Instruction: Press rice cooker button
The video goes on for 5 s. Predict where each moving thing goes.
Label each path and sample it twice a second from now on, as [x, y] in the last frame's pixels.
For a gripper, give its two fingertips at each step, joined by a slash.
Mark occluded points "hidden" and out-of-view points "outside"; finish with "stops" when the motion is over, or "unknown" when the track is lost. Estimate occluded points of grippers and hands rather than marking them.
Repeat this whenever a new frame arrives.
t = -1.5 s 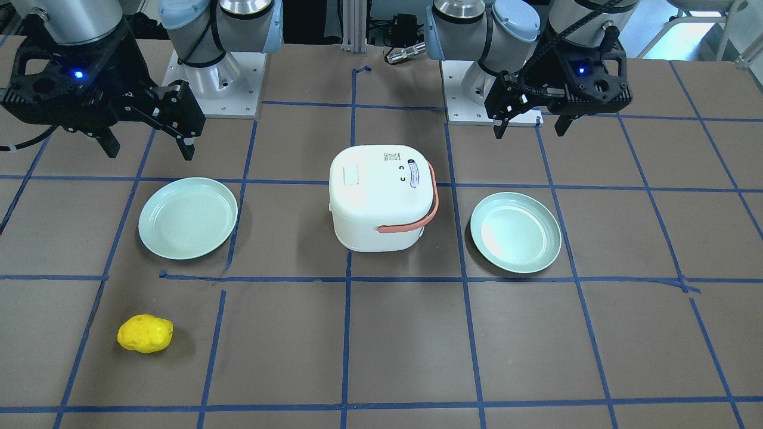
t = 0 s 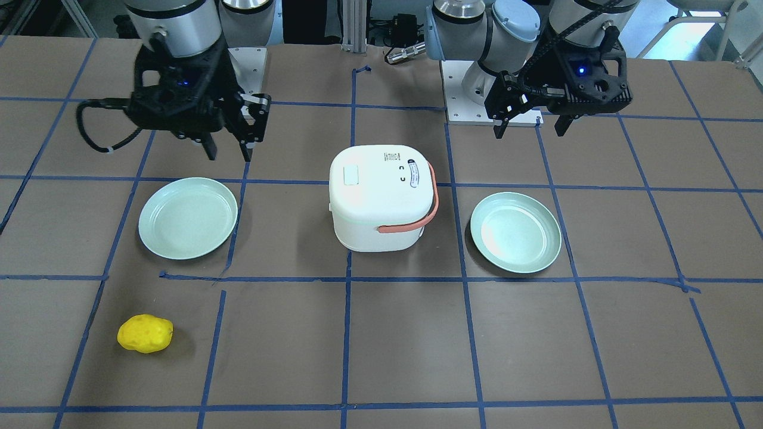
white rice cooker lid: [380, 182] [380, 182] [380, 182] [380, 182] [380, 182] [380, 182] [380, 182] [380, 182] [382, 178] [391, 172] [411, 161]
robot's right gripper: [248, 157]/[210, 155] [308, 159]/[308, 159] [342, 165]/[342, 165] [347, 172]/[346, 172] [351, 178]/[351, 178] [350, 179]/[350, 179] [350, 179]/[349, 179] [349, 179]/[348, 179] [344, 179]/[344, 179] [322, 175]/[320, 175] [287, 180]/[235, 179]

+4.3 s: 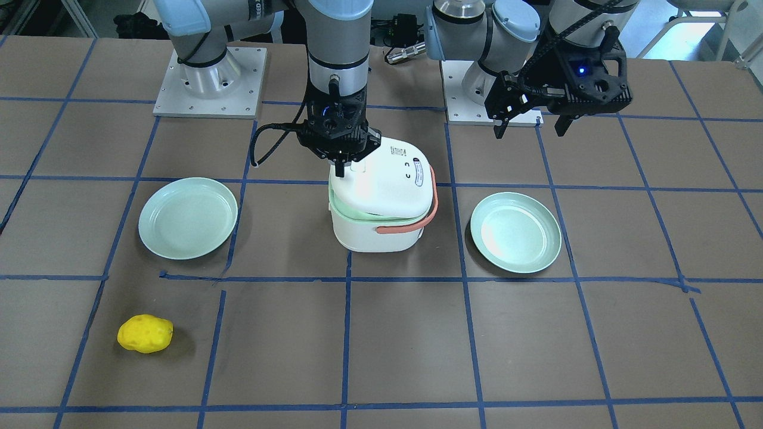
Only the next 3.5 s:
white rice cooker lid: [383, 176] [403, 165] [423, 154] [433, 149] stops
robot's right gripper: [337, 175]/[337, 175] [302, 180]/[272, 179] [254, 178]/[187, 181] [212, 176]/[141, 179] [199, 165]/[126, 164] stops

